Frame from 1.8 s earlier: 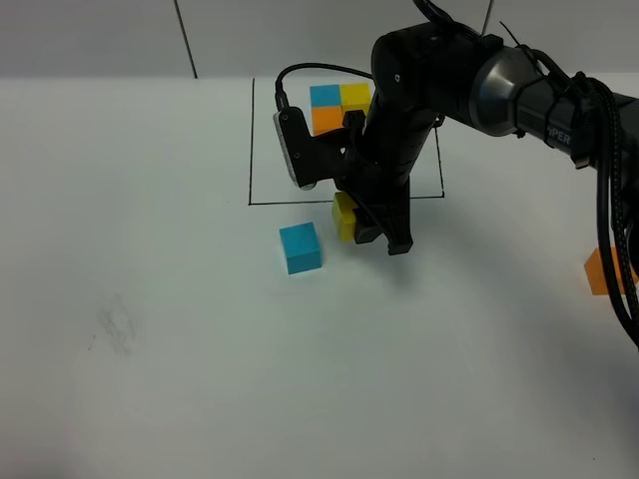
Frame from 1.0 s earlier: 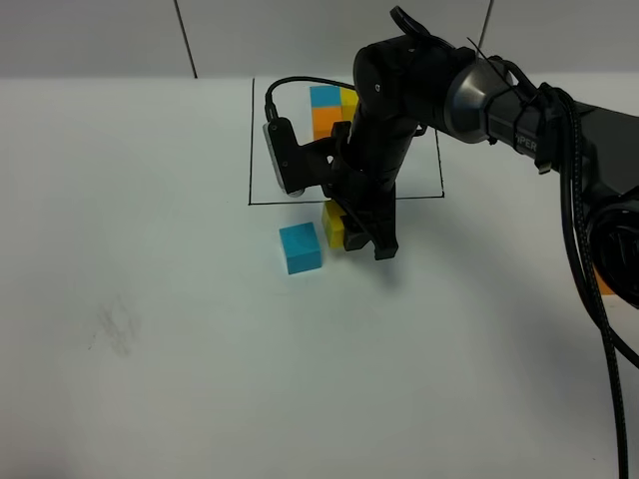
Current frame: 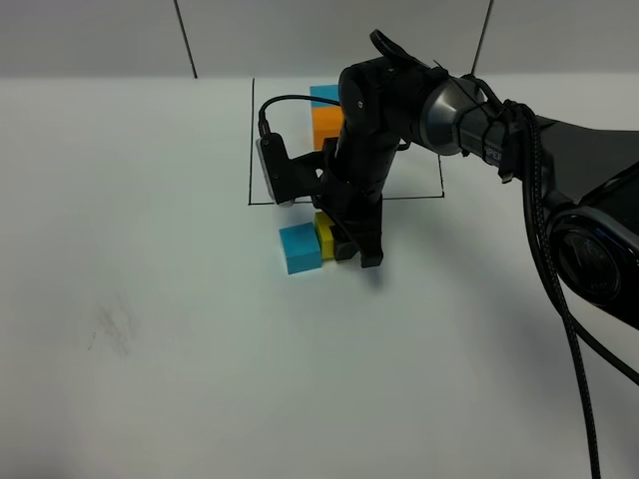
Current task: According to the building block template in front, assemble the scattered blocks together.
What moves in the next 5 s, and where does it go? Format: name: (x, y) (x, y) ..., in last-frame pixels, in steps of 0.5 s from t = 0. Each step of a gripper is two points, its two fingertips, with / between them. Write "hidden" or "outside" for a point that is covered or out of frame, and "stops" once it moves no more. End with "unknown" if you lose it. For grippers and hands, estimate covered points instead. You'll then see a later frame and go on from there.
black robot gripper: (342, 255)/(335, 224) (340, 257)/(334, 225) (338, 259)/(332, 226) (335, 259)/(331, 226) (330, 271)/(329, 216) (337, 252)/(335, 199) (363, 214)/(360, 167) (403, 194)/(400, 151) (470, 195)/(470, 155) (576, 227)/(588, 187) (593, 239)/(621, 209)

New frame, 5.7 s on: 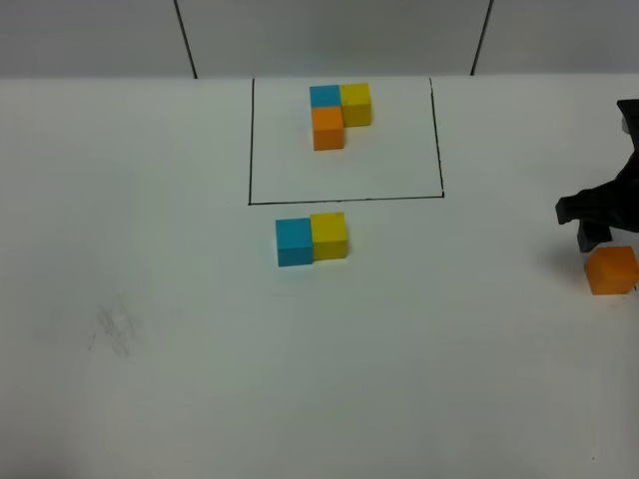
orange block: (611, 270) (611, 271) (611, 272) (611, 272) (590, 247) (537, 231) (469, 244) (405, 261) (337, 271) (305, 275) (305, 284)
black robot gripper: (586, 249)/(637, 237) (587, 259)/(637, 249) (587, 270)/(636, 260) (588, 281)/(634, 271) (565, 253)/(614, 243) (511, 238)/(561, 227) (443, 251)/(493, 240) (381, 269)/(429, 258) (315, 281)/(360, 270) (283, 285)/(329, 274) (282, 292)/(329, 281)

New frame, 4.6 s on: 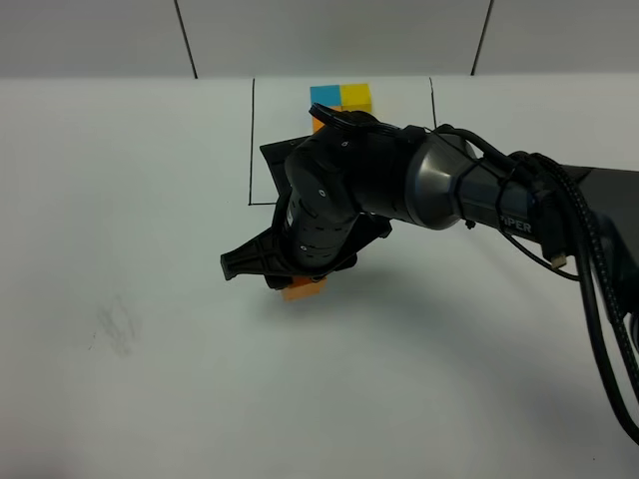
orange block: (302, 277) (306, 286) (313, 291) (316, 291) (308, 291) (302, 295) (302, 286) (303, 275) (303, 269) stops
black robot gripper: (279, 286)/(326, 275) (282, 294)/(329, 282) (289, 299)/(335, 287) (293, 299)/(338, 288) (286, 300)/(330, 289) (281, 303)/(324, 292) (281, 294)/(323, 283) (282, 283)/(324, 272) (282, 278)/(324, 268) stops

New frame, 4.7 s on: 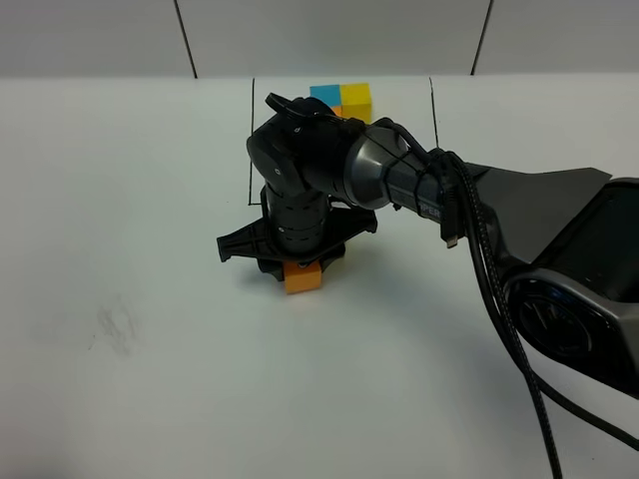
yellow block: (329, 237) (326, 236) (325, 234) (327, 232) (333, 226) (337, 223) stops
orange block: (302, 269) (297, 268) (290, 267) (284, 264) (294, 256) (299, 252) stops
black robot gripper: (281, 278)/(323, 268) (276, 277)/(319, 268) (269, 274)/(312, 270) (263, 271)/(306, 271) (273, 263)/(316, 263) (278, 260)/(320, 260) (282, 262)/(324, 262) (281, 263)/(322, 264) (280, 264)/(322, 265) (275, 265)/(331, 262) (265, 267)/(338, 261)

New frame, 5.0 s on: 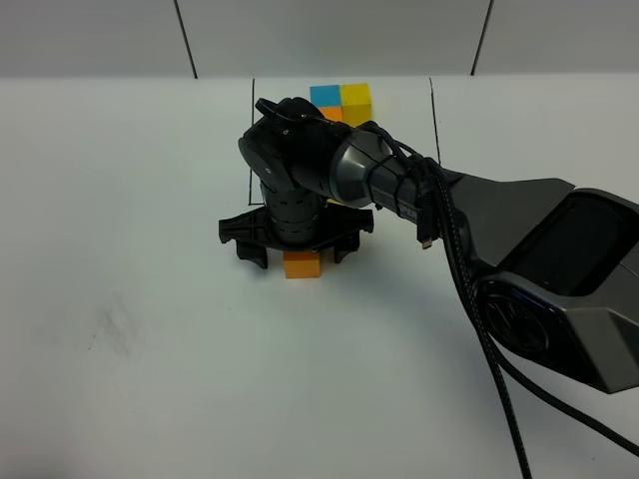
black robot gripper: (264, 267)/(338, 261) (264, 267)/(340, 260) (255, 237)/(324, 231) (286, 222)/(292, 221) (290, 216)/(296, 215) (329, 182)/(334, 181) (408, 172)/(413, 170) (472, 183)/(477, 181) outside outside outside

